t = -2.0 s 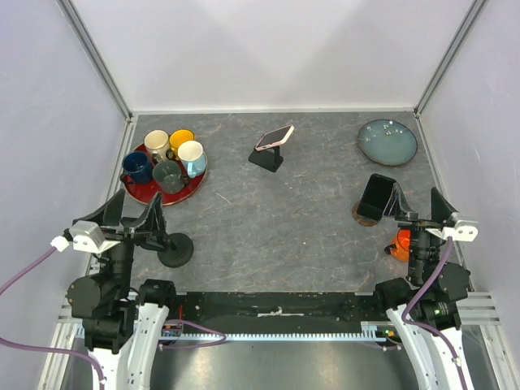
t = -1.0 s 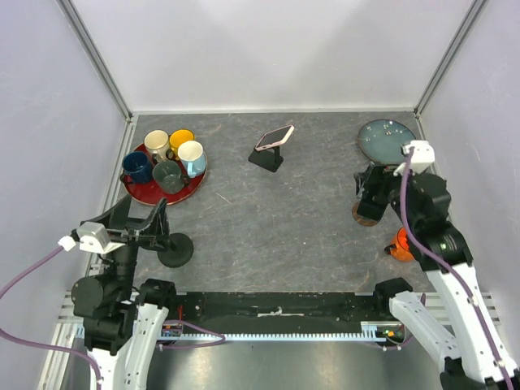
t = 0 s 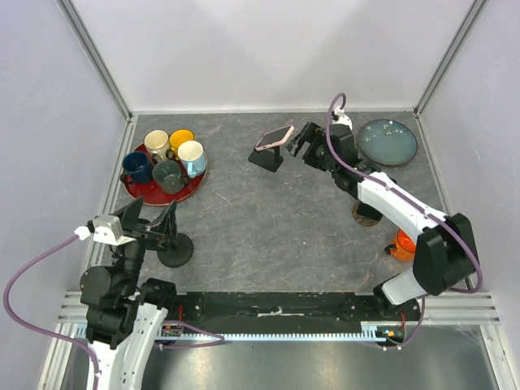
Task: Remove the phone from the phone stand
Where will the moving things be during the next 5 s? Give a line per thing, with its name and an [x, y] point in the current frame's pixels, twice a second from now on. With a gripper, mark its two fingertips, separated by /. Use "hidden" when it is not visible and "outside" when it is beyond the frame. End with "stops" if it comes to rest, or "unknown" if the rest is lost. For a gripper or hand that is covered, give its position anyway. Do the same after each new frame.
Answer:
phone in pink case: [275, 137] [274, 137] [272, 139] [277, 133] [284, 133] [303, 169] [296, 207] [289, 209] [288, 194] [294, 198] [294, 198]
robot's right gripper: [287, 145]/[308, 154] [280, 134]/[292, 143] [283, 136]/[285, 138] [288, 131]/[290, 132] [290, 124]/[293, 125] [318, 165]/[320, 165] [308, 196]/[309, 196] [294, 193]/[296, 193] [298, 183]/[300, 182] [306, 183]/[313, 182] [305, 178]/[319, 175]

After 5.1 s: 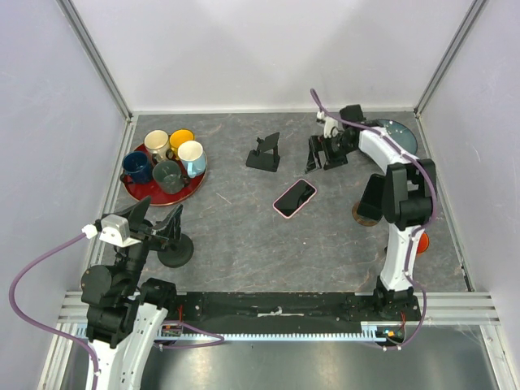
black phone: [376, 197] [376, 197] [376, 197] [376, 197] [376, 197] [376, 197] [376, 196] [376, 190] [363, 184] [347, 184] [327, 196]
robot's right gripper: [307, 171]/[325, 168] [349, 125]/[379, 127] [383, 138]/[414, 151] [381, 171]/[409, 186] [372, 173]/[400, 186] [371, 177]/[397, 188] [372, 178]/[396, 188] [373, 173]/[399, 183] [368, 159]/[393, 168] [333, 171]/[354, 179] [319, 185]/[337, 198]

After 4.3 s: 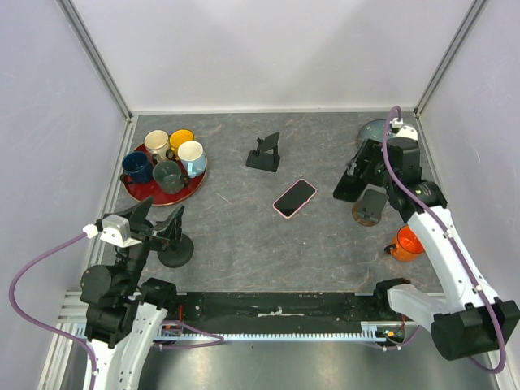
black phone: [354, 180] [335, 191] [316, 203] [314, 213] [315, 218] stops
robot's left gripper: [153, 195]/[181, 204] [153, 195]/[181, 204] [153, 196]/[182, 204] [153, 196]/[182, 204] [153, 196]/[182, 204] [153, 196]/[182, 204] [153, 196]/[182, 204] [137, 200]/[169, 205] [113, 206]/[146, 199] [119, 232]/[152, 220] [118, 231]/[151, 219]
robot's right gripper: [350, 163]/[374, 170] [320, 188]/[339, 199] [317, 184]/[334, 197] [319, 190]/[335, 204] [321, 196]/[337, 212] [320, 197]/[338, 214] [313, 187]/[335, 201] [295, 187]/[317, 188] [274, 200]/[293, 190] [275, 206]/[293, 195] [276, 212]/[293, 200]

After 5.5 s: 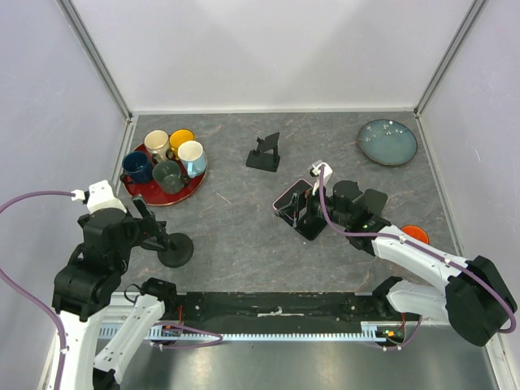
black phone: [144, 234] [144, 234] [144, 234] [144, 234] [144, 234] [144, 234] [148, 235] [172, 230] [206, 220] [240, 210] [252, 206]
black round-base clamp stand: [171, 245] [171, 245] [171, 245] [171, 245] [171, 245] [172, 246] [178, 247] [201, 245] [228, 239] [256, 233] [265, 231]
robot's left gripper: [119, 226]/[151, 213] [121, 225]/[152, 213] [119, 227]/[152, 214] [114, 223]/[142, 205] [125, 219]/[147, 199] [132, 225]/[149, 209] [137, 222]/[139, 221] [157, 214]/[158, 214] [214, 198]/[216, 198] [249, 194]/[250, 194] [253, 193]/[254, 193]
robot's right gripper: [276, 212]/[293, 200] [276, 212]/[293, 200] [276, 212]/[293, 200] [276, 213]/[294, 201] [273, 220]/[290, 205] [272, 222]/[290, 207] [273, 222]/[291, 206] [273, 223]/[291, 207] [273, 222]/[290, 206] [268, 230]/[281, 213] [261, 233]/[275, 213]

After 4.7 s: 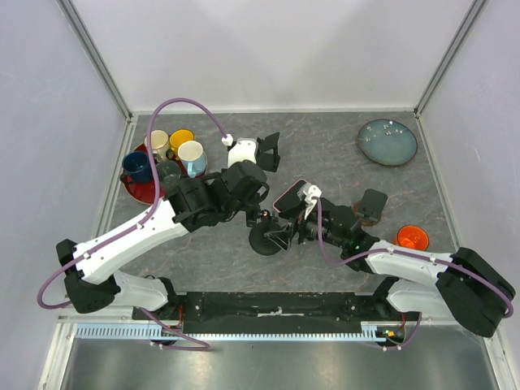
black phone: [252, 207] [252, 205] [251, 204] [247, 202] [239, 202] [234, 203] [233, 204] [235, 205] [241, 208] [246, 212] [248, 213]
black round-base clamp stand: [265, 231] [265, 231] [265, 231] [263, 231] [259, 232] [258, 232] [258, 232] [258, 234] [259, 237] [260, 240] [260, 241]
robot's left gripper: [252, 193]/[253, 193] [254, 192]/[255, 193] [254, 191]/[255, 192] [248, 190]/[249, 190] [238, 195]/[239, 195] [229, 193]/[230, 193] [222, 195]/[223, 195] [229, 195]/[230, 195] [232, 197]/[233, 197] [252, 204]/[253, 205] [251, 205]/[252, 206]
robot's right gripper: [265, 234]/[278, 215] [257, 234]/[271, 216] [259, 223]/[263, 218] [259, 223]/[262, 219] [253, 228]/[256, 224] [251, 227]/[254, 223] [251, 226]/[254, 221] [250, 227]/[253, 222] [251, 229]/[258, 218] [260, 233]/[274, 213] [250, 229]/[261, 207]

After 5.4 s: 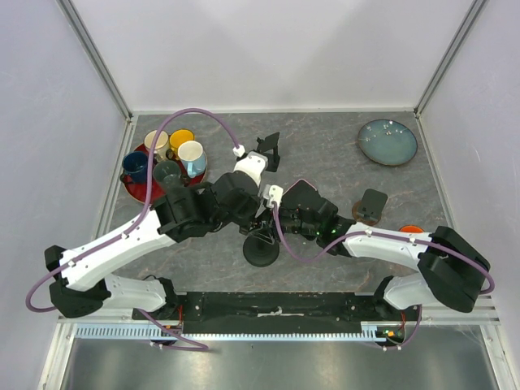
black phone: [249, 213] [248, 213] [249, 209] [253, 207] [253, 204] [253, 201] [253, 199] [251, 200] [247, 202] [235, 205] [217, 202]
black round-base clamp stand: [260, 241] [260, 241] [261, 240] [262, 239] [263, 238] [264, 237] [265, 236] [265, 236] [265, 237] [266, 239] [271, 234]
robot's left gripper: [250, 206]/[251, 206] [246, 208]/[247, 209] [247, 203]/[248, 204] [238, 207]/[257, 218] [241, 209]/[249, 213] [247, 206]/[253, 209] [248, 207]/[249, 207] [249, 208]/[250, 209] [242, 206]/[243, 207] [224, 212]/[226, 213] [211, 207]/[212, 207]
robot's right gripper: [249, 231]/[252, 222] [249, 234]/[251, 225] [250, 232]/[253, 223] [251, 229]/[255, 221] [251, 228]/[255, 220] [252, 228]/[255, 219] [253, 227]/[256, 219] [253, 229]/[256, 221] [254, 229]/[256, 221] [255, 229]/[258, 221] [265, 221]/[270, 214]

